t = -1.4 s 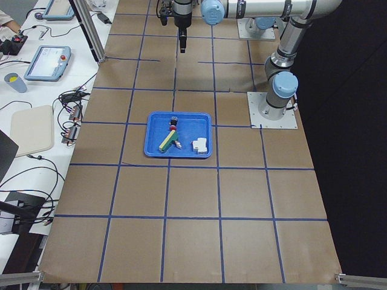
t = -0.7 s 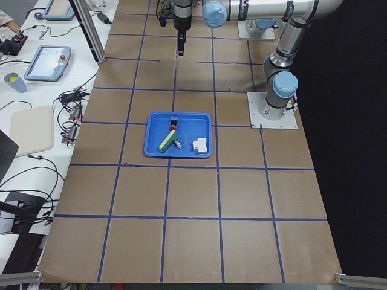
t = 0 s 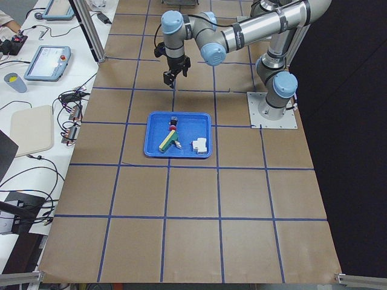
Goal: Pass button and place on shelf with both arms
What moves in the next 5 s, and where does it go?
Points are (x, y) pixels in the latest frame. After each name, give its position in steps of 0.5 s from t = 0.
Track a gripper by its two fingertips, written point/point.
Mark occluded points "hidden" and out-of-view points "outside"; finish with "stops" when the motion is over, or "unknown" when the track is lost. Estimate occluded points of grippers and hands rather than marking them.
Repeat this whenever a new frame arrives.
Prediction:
robot's left gripper: (173, 87)/(185, 77) (170, 103)/(185, 96) (171, 110)/(188, 105) (171, 113)/(188, 109) (170, 115)/(187, 112) (169, 116)/(186, 114) (169, 119)/(186, 119) (169, 122)/(185, 122) (167, 124)/(183, 125) (166, 126)/(181, 126) (169, 127)/(177, 127)

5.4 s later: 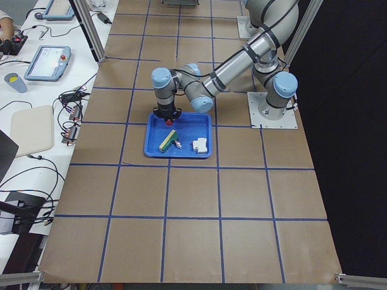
red and black push button: (169, 119) (168, 86) (167, 52) (170, 26) (175, 9) (176, 6) (176, 5) (176, 4) stops
robot's left gripper: (167, 121)/(173, 121) (161, 90)/(167, 90) (163, 52)/(169, 53) (169, 27)/(174, 28) (175, 9)/(181, 10) (176, 6)/(182, 6) (176, 5)/(182, 5) (176, 4)/(181, 5) (177, 1)/(182, 2) stops
robot's right gripper: outside outside outside outside (192, 1)/outside outside outside outside outside stops

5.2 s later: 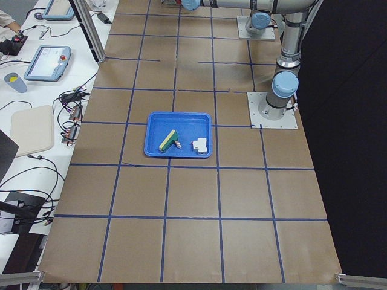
robot's left gripper: (177, 0)/(183, 1) (177, 0)/(182, 1) outside (170, 1)/(186, 1) (174, 21)/(188, 16) (177, 37)/(188, 27) (183, 48)/(189, 36) (188, 52)/(192, 41) stops

